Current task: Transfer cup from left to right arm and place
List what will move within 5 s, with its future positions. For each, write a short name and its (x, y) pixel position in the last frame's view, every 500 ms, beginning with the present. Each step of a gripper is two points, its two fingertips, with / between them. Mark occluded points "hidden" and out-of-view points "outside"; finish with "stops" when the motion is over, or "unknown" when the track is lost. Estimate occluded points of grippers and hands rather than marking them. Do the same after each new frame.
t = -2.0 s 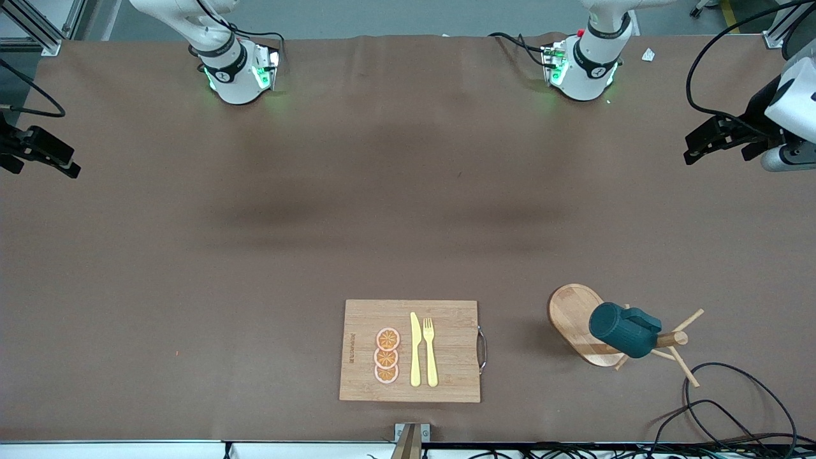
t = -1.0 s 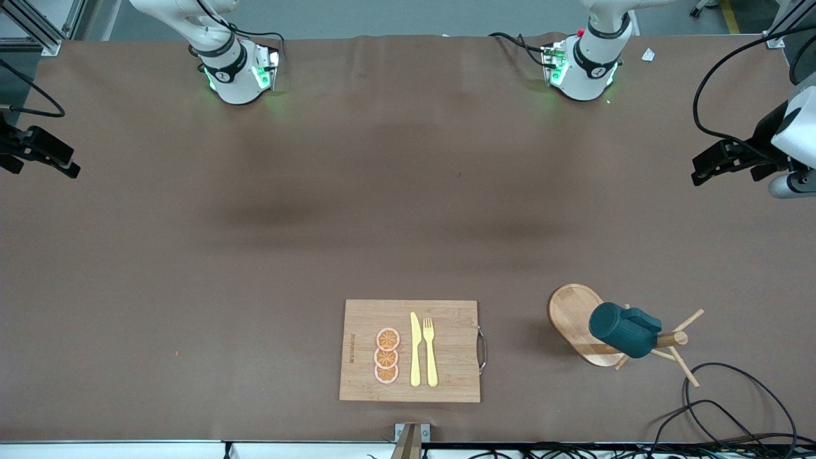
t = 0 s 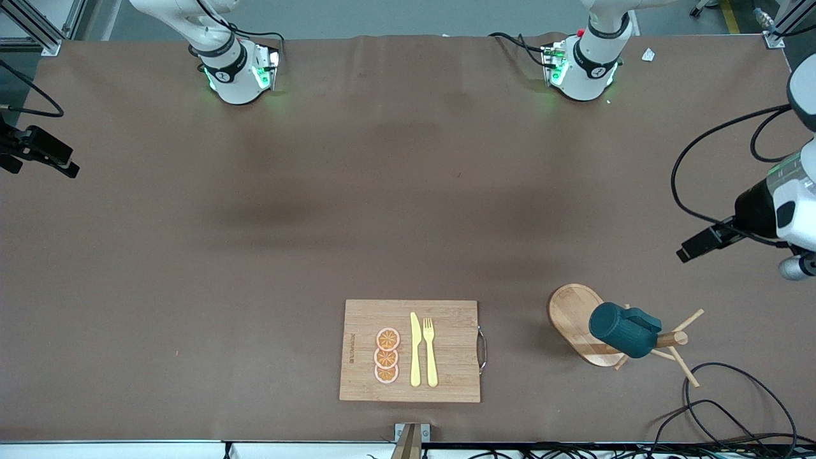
dark teal cup: (625, 330) (625, 330) (625, 330) (625, 330) (625, 330) (625, 330) (625, 329) (625, 328) (626, 327) (619, 313) (593, 298)
robot's left gripper: (683, 256)/(723, 239) (682, 307)/(706, 281) (669, 342)/(675, 305) (646, 346)/(650, 307) (635, 347)/(638, 309) (626, 347)/(629, 309) (618, 350)/(621, 312) (617, 349)/(620, 315) (621, 346)/(623, 313) (624, 333)/(627, 298) (594, 319)/(599, 284)

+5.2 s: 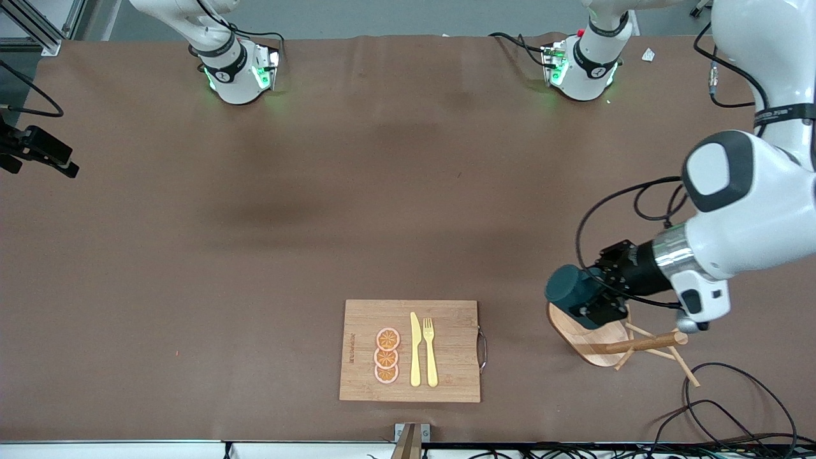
dark teal cup: (579, 292) (537, 283) (495, 273) (455, 264) (426, 257) (398, 248) (380, 237) (372, 233) stops
robot's left gripper: (575, 312)/(583, 278) (495, 285)/(514, 255) (450, 271)/(474, 245) (431, 267)/(458, 245) (405, 261)/(432, 243) (378, 250)/(408, 239) (365, 239)/(395, 234) (357, 233)/(386, 230) (357, 236)/(386, 235) (353, 226)/(386, 224) (353, 185)/(384, 176)
robot's right gripper: (21, 169)/(74, 173) (21, 169)/(74, 173) (20, 169)/(73, 173) (20, 169)/(73, 173) (19, 169)/(72, 173) (17, 168)/(70, 172) (17, 168)/(70, 172) (16, 168)/(69, 172) (22, 166)/(74, 169) (79, 196)/(125, 195) (126, 218)/(168, 216)

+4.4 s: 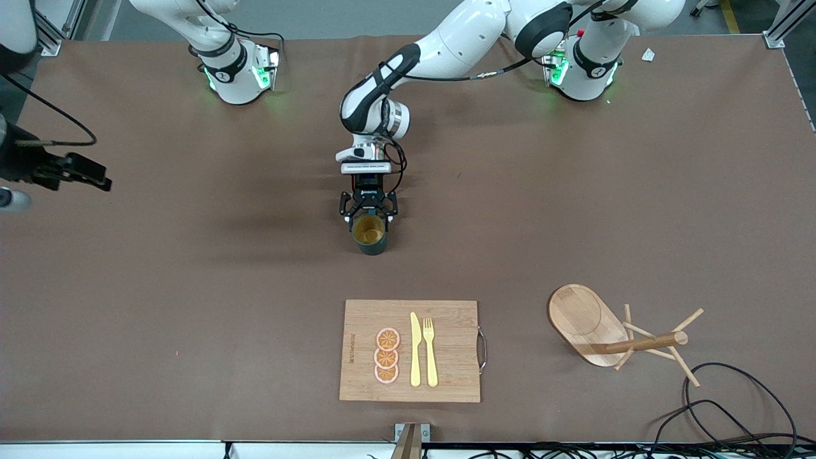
dark teal cup: (370, 235) (370, 235) (370, 235) (370, 235) (370, 235) (370, 235) (369, 237) (348, 248) (280, 272) (216, 283) (185, 286)
robot's left gripper: (353, 231)/(386, 231) (352, 195)/(384, 188) (360, 160)/(390, 145) (388, 150)/(417, 124) (457, 190)/(490, 158) (547, 228)/(585, 198) (640, 246)/(687, 224) (707, 230)/(764, 220) (726, 191)/(781, 189) (697, 158)/(751, 159) (690, 154)/(745, 155)
robot's right gripper: (60, 185)/(108, 186) (115, 213)/(159, 211) (166, 232)/(206, 231) (255, 236)/(292, 236) (301, 238)/(337, 240) (332, 234)/(366, 238) (348, 233)/(367, 236) (340, 245)/(342, 245) (262, 281)/(264, 281) (185, 296)/(186, 294) (164, 302)/(166, 300)

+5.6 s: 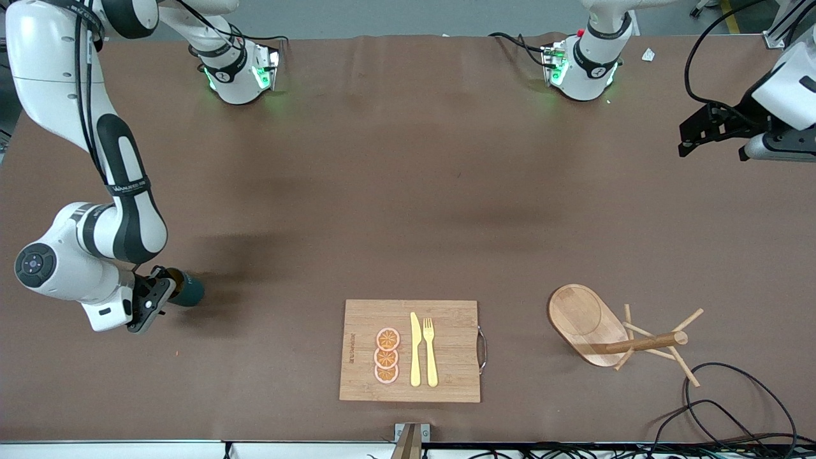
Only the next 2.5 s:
robot's right gripper: (160, 311)/(172, 293) (110, 319)/(145, 288) (86, 279)/(134, 264) (53, 215)/(107, 217) (31, 187)/(85, 190) (29, 185)/(82, 189)

